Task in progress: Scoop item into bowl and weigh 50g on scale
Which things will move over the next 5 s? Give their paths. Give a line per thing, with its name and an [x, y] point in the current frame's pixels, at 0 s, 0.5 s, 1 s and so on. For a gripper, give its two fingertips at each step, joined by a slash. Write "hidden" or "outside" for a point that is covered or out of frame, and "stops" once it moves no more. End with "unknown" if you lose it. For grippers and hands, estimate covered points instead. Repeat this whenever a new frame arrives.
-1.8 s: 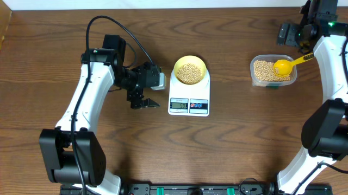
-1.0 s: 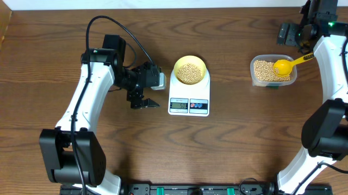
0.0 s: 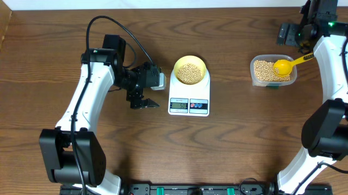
robot's left gripper: [159, 79]/[157, 105] [159, 79]/[157, 105] [154, 80]/[152, 106] [151, 81]/[150, 106] [157, 86]/[153, 111] [160, 90]/[158, 113] [161, 90]/[159, 112] [166, 96]/[163, 118] [166, 97]/[163, 118] [166, 100]/[163, 121] [167, 96]/[164, 117]

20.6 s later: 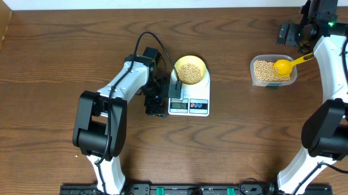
robot's right gripper: [280, 36]/[308, 41] [280, 36]/[308, 41] [280, 36]/[308, 41] [280, 36]/[308, 41] [280, 36]/[308, 41] [280, 36]/[308, 41] [280, 36]/[308, 41] [284, 41]/[314, 46] [295, 40]/[332, 44] [282, 77]/[316, 81] [271, 93]/[305, 92]

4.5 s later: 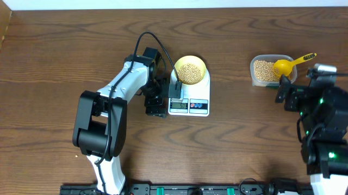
robot's left gripper: [167, 95]/[164, 117] [167, 95]/[164, 117] [167, 95]/[164, 117] [167, 95]/[164, 117] [167, 95]/[164, 117] [167, 95]/[164, 117] [167, 95]/[164, 117] [164, 90]/[161, 113] [158, 69]/[157, 99] [157, 69]/[156, 98] [149, 87]/[148, 116]
robot's right gripper: [282, 77]/[316, 81] [271, 93]/[305, 92] [265, 105]/[298, 105] [264, 108]/[295, 109] stops

